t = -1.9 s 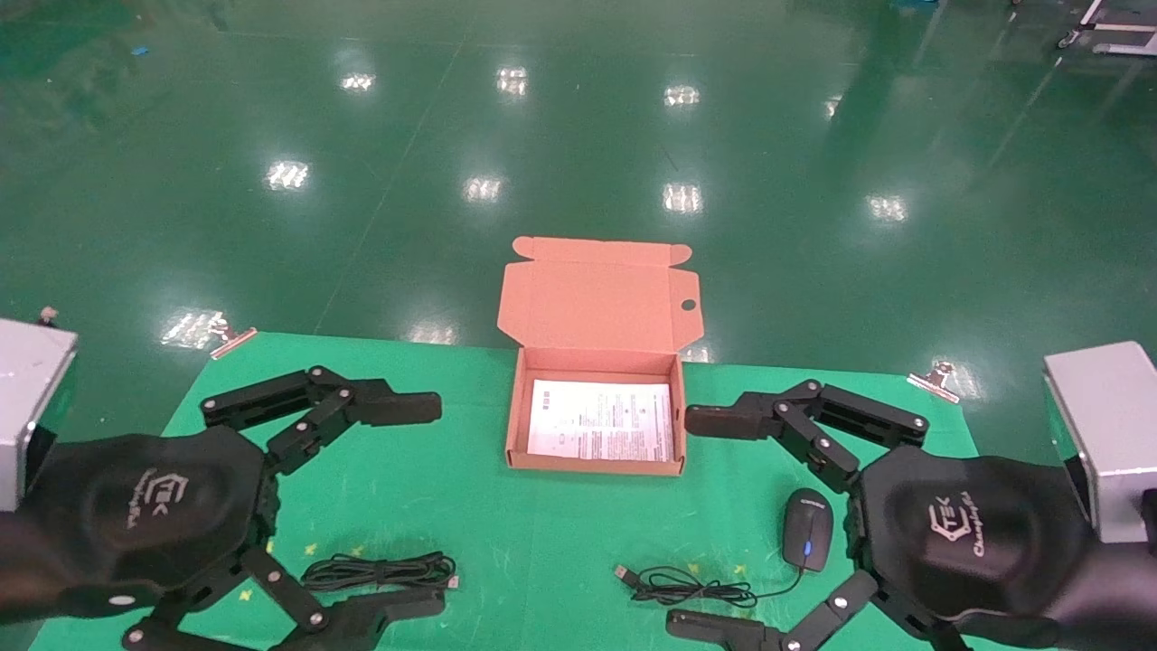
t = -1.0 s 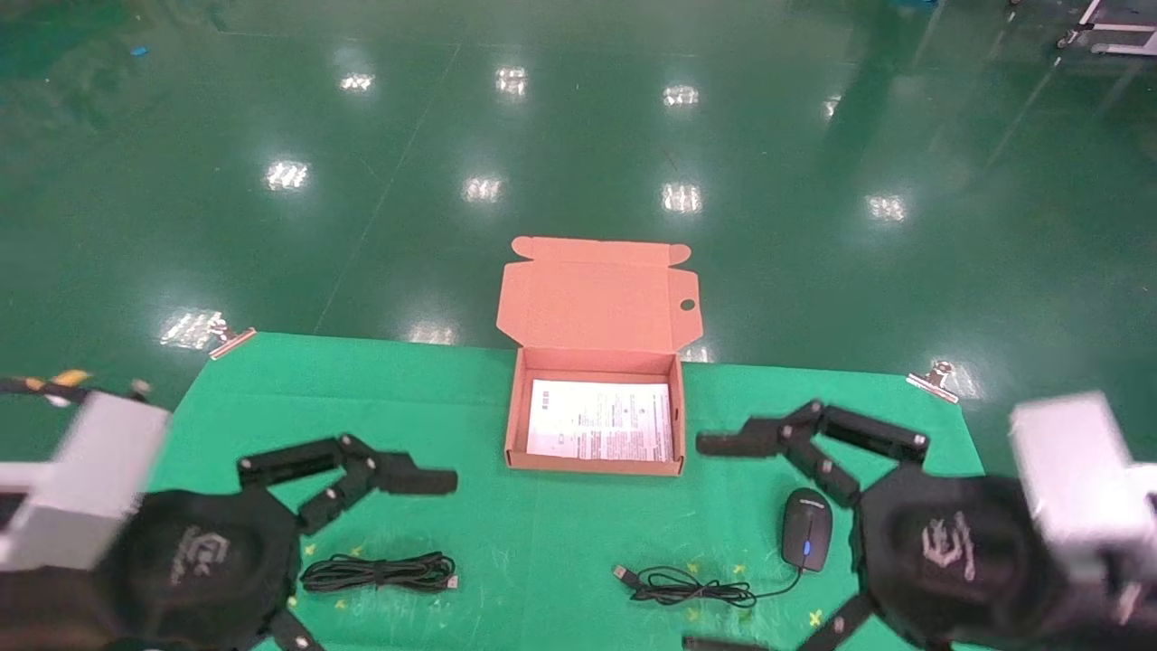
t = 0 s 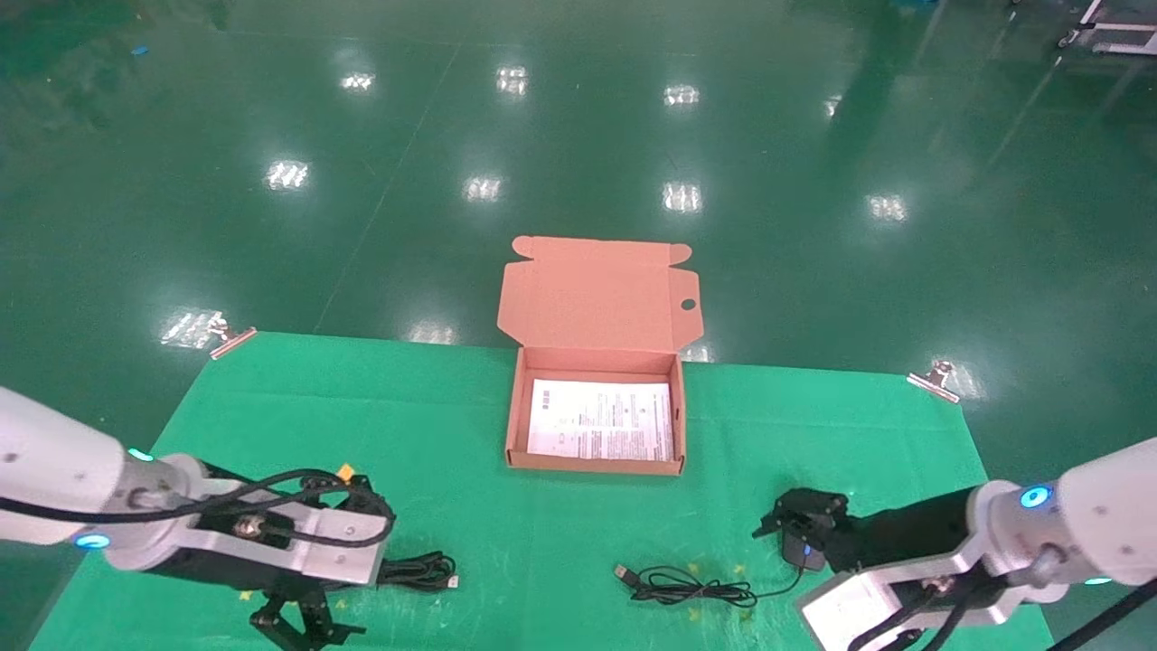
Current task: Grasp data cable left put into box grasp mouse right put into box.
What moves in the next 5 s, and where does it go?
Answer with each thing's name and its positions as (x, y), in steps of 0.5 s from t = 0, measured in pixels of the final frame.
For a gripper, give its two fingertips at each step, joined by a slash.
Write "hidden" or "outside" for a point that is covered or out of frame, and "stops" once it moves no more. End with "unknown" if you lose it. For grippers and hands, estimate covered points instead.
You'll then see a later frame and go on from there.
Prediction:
black coiled data cable: (380, 573) (380, 573) (380, 573) (380, 573) (380, 573) (380, 573) (382, 565) (379, 511) (374, 447) (398, 324) (422, 194)
black wired mouse: (806, 530) (806, 530) (806, 530) (806, 530) (806, 530) (806, 530) (806, 530) (796, 494) (783, 448) (729, 290) (621, 195)
robot's left gripper: (348, 639)/(378, 549) (334, 643)/(357, 562) (346, 622)/(354, 548) (358, 609)/(360, 539) (358, 606)/(359, 537) (360, 601)/(361, 544) (363, 588)/(364, 558) (362, 573)/(362, 563) (352, 495)/(352, 487) (373, 344)/(372, 336) (397, 219)/(395, 211)
robot's right gripper: (811, 630)/(763, 549) (800, 621)/(759, 548) (758, 618)/(729, 545) (741, 626)/(716, 554) (741, 625)/(717, 555) (737, 619)/(717, 560) (729, 606)/(719, 574) (730, 586)/(728, 578) (765, 443)/(765, 439) (723, 194)/(724, 190) (607, 74)/(608, 69)

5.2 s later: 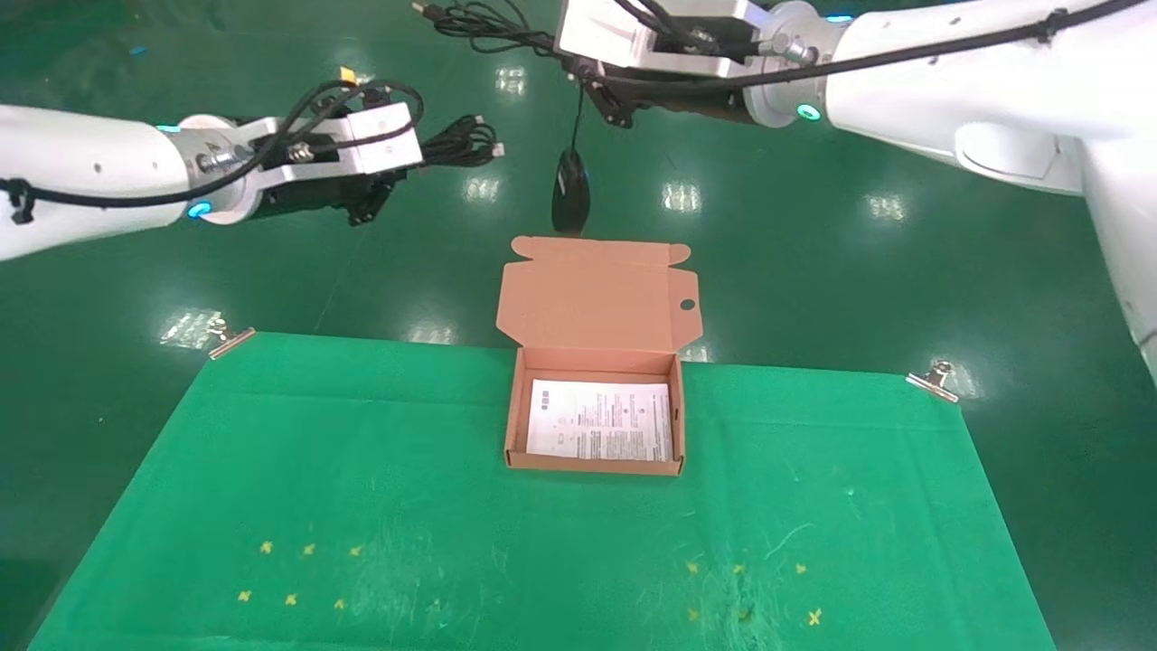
black coiled data cable: (427, 150) (398, 184) (372, 242) (366, 254) (365, 254) (364, 255) (432, 288) (518, 336) (586, 383) (580, 400) (573, 407)
black wired mouse: (571, 193) (591, 231) (581, 304) (573, 348) (567, 386) (560, 423) (572, 434) stops
robot's left gripper: (395, 189)/(393, 180) (378, 209)/(376, 201) (343, 265)/(342, 257) (330, 276)/(328, 269) (329, 277)/(328, 269) (331, 278)/(330, 270) (389, 301)/(388, 294) (506, 342)/(505, 335) (565, 393)/(565, 387) (562, 405)/(562, 398) (557, 390)/(556, 369)
robot's right gripper: (573, 62)/(574, 56) (558, 109)/(558, 104) (553, 211)/(554, 206) (539, 287)/(540, 283) (561, 346)/(562, 343) (586, 366)/(587, 363) (614, 352)/(620, 339) (708, 314)/(727, 275) (769, 315)/(801, 253) (789, 317)/(825, 249) (788, 297)/(825, 228)

